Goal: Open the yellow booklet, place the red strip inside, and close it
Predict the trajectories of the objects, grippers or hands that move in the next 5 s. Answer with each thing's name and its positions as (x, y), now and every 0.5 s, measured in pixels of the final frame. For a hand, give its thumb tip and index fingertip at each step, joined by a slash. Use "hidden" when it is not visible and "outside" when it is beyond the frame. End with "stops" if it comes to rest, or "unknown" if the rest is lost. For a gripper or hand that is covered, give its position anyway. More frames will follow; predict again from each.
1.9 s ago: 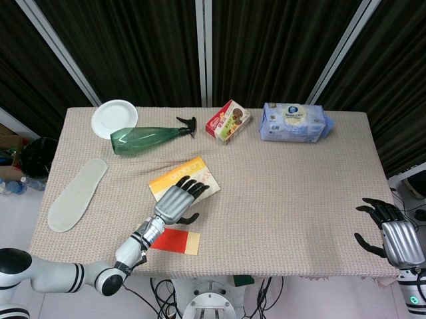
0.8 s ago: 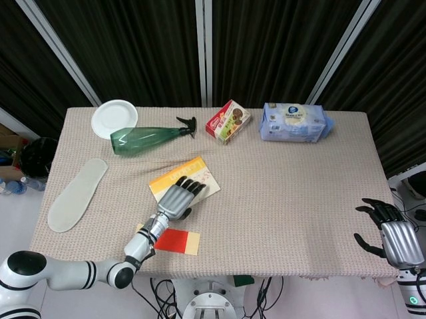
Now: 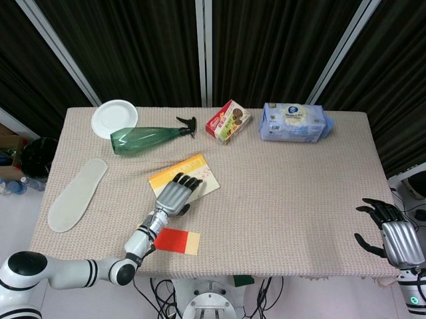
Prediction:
yellow and white booklet: (184, 181) (184, 176) (184, 177) (190, 187) (200, 192) (182, 184) (172, 183) (171, 183) (171, 183) (171, 183) (175, 185)
left robot hand: (189, 205)/(202, 180) (186, 192)/(196, 172) (180, 178)/(183, 167) (183, 179)/(185, 169) (191, 174)/(192, 162) (160, 165)/(157, 153) (142, 172)/(136, 149) (134, 180)/(136, 149) (127, 201)/(141, 171) (140, 198)/(153, 168) (154, 204)/(167, 170)

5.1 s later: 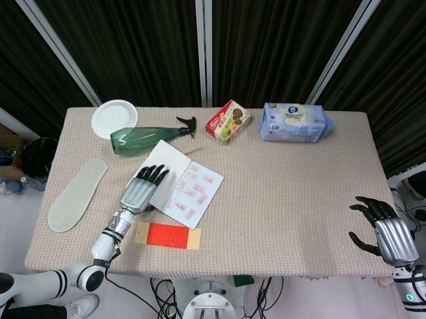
yellow and white booklet: (175, 185) (188, 185) stops
red strip with tan ends: (168, 236) (168, 236) (168, 236) (168, 236) (168, 236) (168, 236) (168, 236) (166, 237) (184, 227) (201, 209) (206, 190)
left robot hand: (156, 205)/(169, 170) (179, 212)/(194, 177) (160, 218)/(176, 185) (151, 236)/(168, 205) (155, 247)/(171, 220) (157, 248)/(172, 223) (158, 247)/(171, 221) (157, 245)/(169, 223) (172, 232)/(185, 211) (189, 214)/(204, 194) (196, 196)/(211, 177)

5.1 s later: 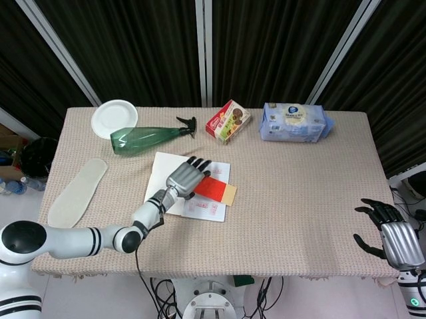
red strip with tan ends: (206, 187) (206, 186) (206, 186) (204, 189) (202, 200) stops
left robot hand: (196, 193)/(210, 173) (210, 190)/(219, 173) (216, 179)/(221, 171) (216, 185)/(220, 179) (214, 198)/(219, 191) (201, 195)/(207, 190) (179, 199)/(184, 194) (181, 200)/(186, 196) (188, 195)/(192, 191) (202, 196)/(207, 187) (220, 212)/(224, 184)

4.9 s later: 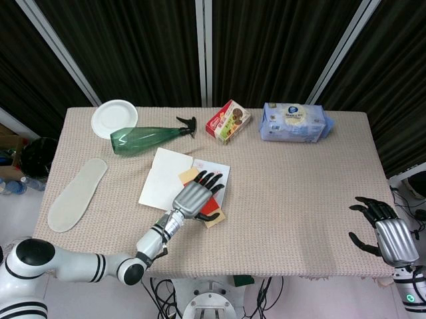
red strip with tan ends: (202, 197) (202, 197) (202, 197) (203, 197) (208, 195) (210, 194) stops
left robot hand: (219, 214)/(224, 186) (222, 202)/(223, 174) (190, 193)/(203, 168) (189, 193)/(201, 167) (198, 189)/(211, 163) (211, 193)/(225, 167) (225, 207)/(242, 182) (226, 214)/(243, 189) (219, 212)/(234, 190) (217, 204)/(226, 190) (219, 201)/(225, 192)
right robot hand: (350, 233)/(349, 207) (354, 235)/(354, 209) (353, 233)/(353, 208) (354, 233)/(354, 208) (357, 234)/(358, 208) (359, 234)/(360, 209) (357, 235)/(357, 209) stops

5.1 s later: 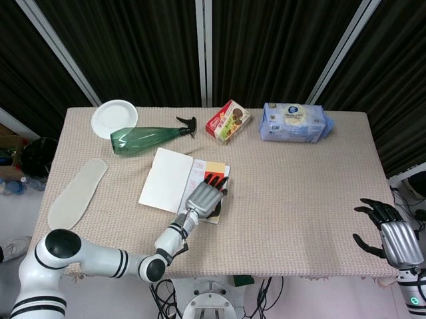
red strip with tan ends: (212, 192) (212, 192) (203, 188) (199, 186) (198, 186) (197, 186) (194, 186) (193, 186) (193, 186) (192, 187) (191, 191)
left robot hand: (220, 201)/(226, 192) (218, 201)/(224, 192) (207, 199)/(213, 189) (203, 196)/(209, 186) (208, 192)/(214, 182) (208, 188)/(214, 178) (203, 183)/(207, 173) (205, 175)/(208, 165) (200, 161)/(203, 152) (199, 163)/(201, 155) (197, 165)/(200, 156)

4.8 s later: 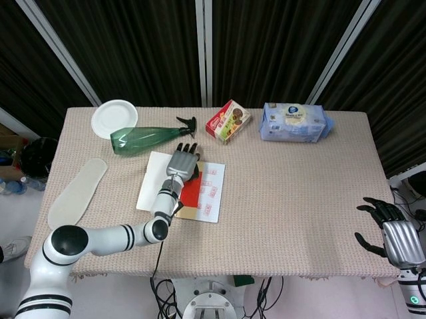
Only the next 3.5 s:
yellow and white booklet: (182, 187) (182, 189) (182, 189) (182, 189) (182, 188) (194, 188) (199, 192) (199, 192)
left robot hand: (196, 165)/(199, 156) (197, 166)/(201, 156) (161, 193)/(172, 174) (142, 220)/(152, 188) (154, 214)/(164, 180) (176, 216)/(189, 182) (190, 225)/(208, 194) (145, 205)/(152, 167)
right robot hand: (355, 233)/(357, 207) (355, 233)/(355, 207) (351, 233)/(351, 207) (347, 235)/(346, 209) (350, 237)/(350, 211) (353, 238)/(354, 212) (356, 238)/(358, 213) (360, 237)/(361, 212)

